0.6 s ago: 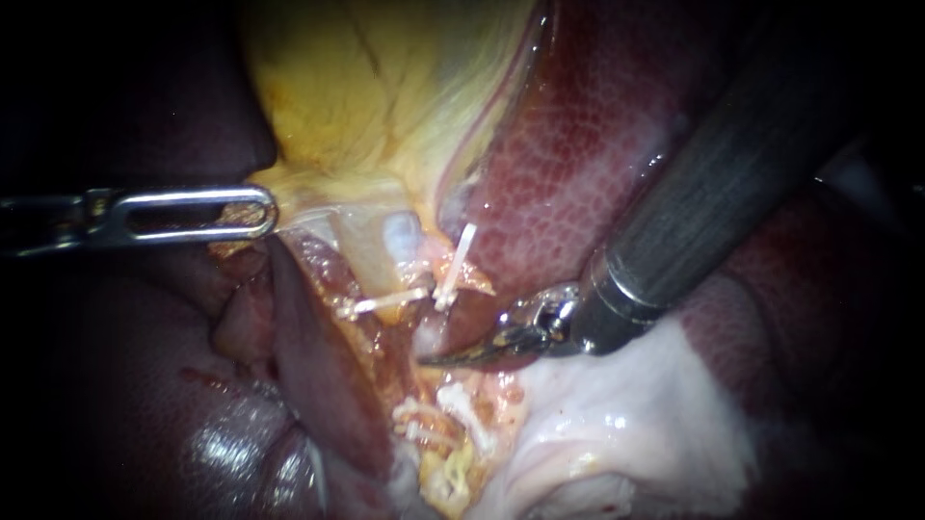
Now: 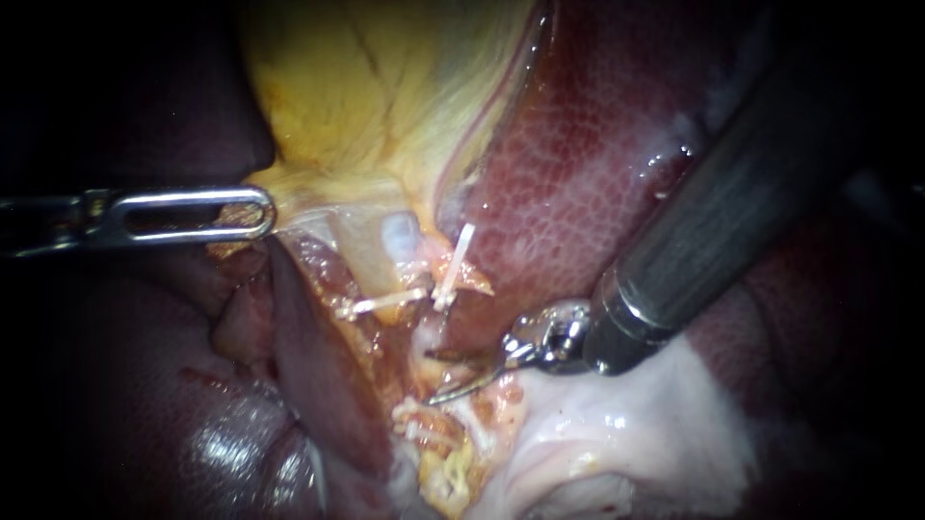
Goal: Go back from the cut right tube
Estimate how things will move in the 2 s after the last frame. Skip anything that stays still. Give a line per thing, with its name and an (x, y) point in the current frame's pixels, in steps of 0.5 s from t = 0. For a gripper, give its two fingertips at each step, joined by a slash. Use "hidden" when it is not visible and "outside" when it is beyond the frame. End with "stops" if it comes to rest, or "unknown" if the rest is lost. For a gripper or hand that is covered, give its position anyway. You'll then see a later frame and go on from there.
yellow gallbladder: (384, 127) (384, 127) (388, 127) (408, 130) (434, 134)
left gripper: (275, 209)/(272, 218) (273, 209)/(270, 218) (282, 214)/(279, 223) (340, 236)/(337, 244) (397, 243)/(395, 251)
right gripper: (425, 354)/(429, 403) (467, 326)/(473, 385) (549, 244)/(553, 318) (564, 239)/(570, 315) (565, 241)/(571, 318)

